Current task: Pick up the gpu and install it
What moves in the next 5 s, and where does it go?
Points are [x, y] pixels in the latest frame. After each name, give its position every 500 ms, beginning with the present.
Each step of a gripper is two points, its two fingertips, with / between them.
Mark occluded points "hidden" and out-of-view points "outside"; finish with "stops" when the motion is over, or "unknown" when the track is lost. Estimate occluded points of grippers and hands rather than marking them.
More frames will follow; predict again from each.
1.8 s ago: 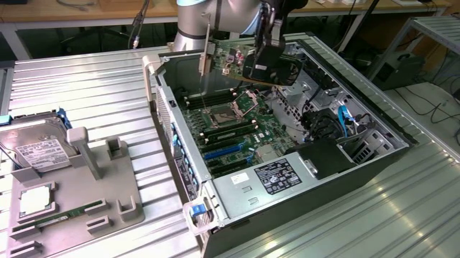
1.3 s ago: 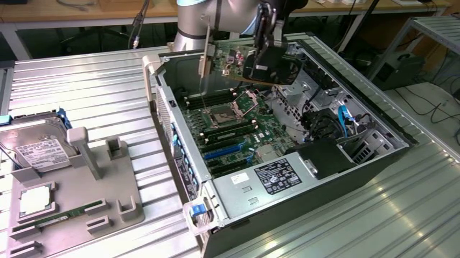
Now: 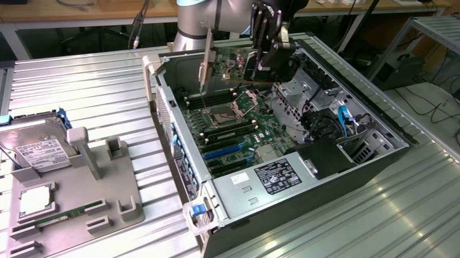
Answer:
green graphics card with black fan: [249, 65] [249, 66] [249, 66] [249, 67] [250, 68] [251, 70] [250, 72] [249, 75] [248, 78] [247, 82] [247, 85]
gripper: [255, 71]/[257, 78] [255, 72]/[258, 79] [254, 72]/[258, 79] [254, 72]/[258, 79] [256, 73]/[260, 79] [257, 74]/[261, 81] [255, 76]/[260, 82] [253, 77]/[258, 84] [252, 81]/[257, 87] [251, 85]/[256, 92] [250, 88]/[255, 95]

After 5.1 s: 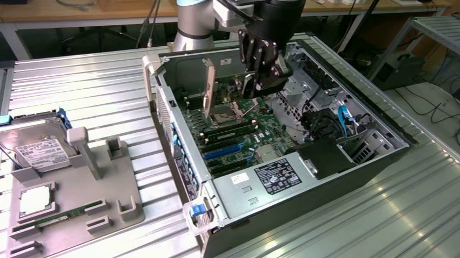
green graphics card with black fan: [247, 85] [245, 88] [245, 90] [244, 92] [244, 94] [243, 96] [242, 98] [242, 99] [242, 100] [242, 102] [242, 105]
gripper: [250, 89]/[255, 95] [249, 92]/[254, 98] [249, 94]/[253, 100] [248, 95]/[253, 101] [248, 97]/[253, 103] [248, 98]/[252, 105] [247, 100]/[252, 106] [247, 101]/[251, 107] [247, 102]/[251, 109] [247, 105]/[251, 111] [247, 107]/[251, 113]

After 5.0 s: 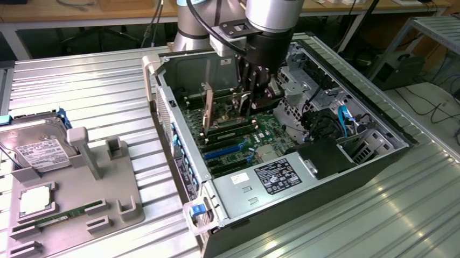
green graphics card with black fan: [242, 105] [240, 107] [240, 109] [239, 110] [239, 112] [239, 113] [239, 114] [238, 115] stops
gripper: [247, 107]/[251, 113] [246, 109]/[251, 115] [245, 110]/[250, 116] [244, 110]/[248, 116] [244, 112]/[248, 118] [243, 113]/[247, 119] [243, 114]/[247, 120] [242, 116]/[246, 122] stops

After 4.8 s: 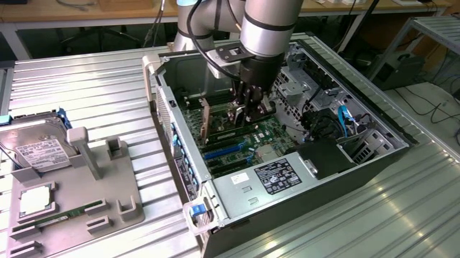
gripper: [242, 118]/[246, 124] [242, 118]/[246, 124] [241, 119]/[245, 125] [240, 119]/[244, 126] [239, 120]/[243, 126] [238, 121]/[242, 127] [238, 122]/[242, 128] [238, 123]/[242, 129] stops

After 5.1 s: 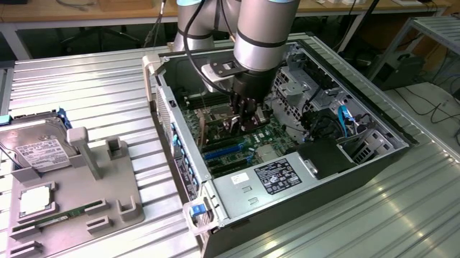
green graphics card with black fan: [234, 125] [233, 125] [232, 126] [231, 127] [230, 128] [228, 129] [228, 131] stops
gripper: [238, 127]/[241, 133] [236, 127]/[240, 134] [236, 128]/[240, 134] [236, 129]/[240, 135] [235, 130]/[239, 136] [233, 131]/[237, 137] [233, 132]/[237, 138] [233, 133]/[236, 140] stops

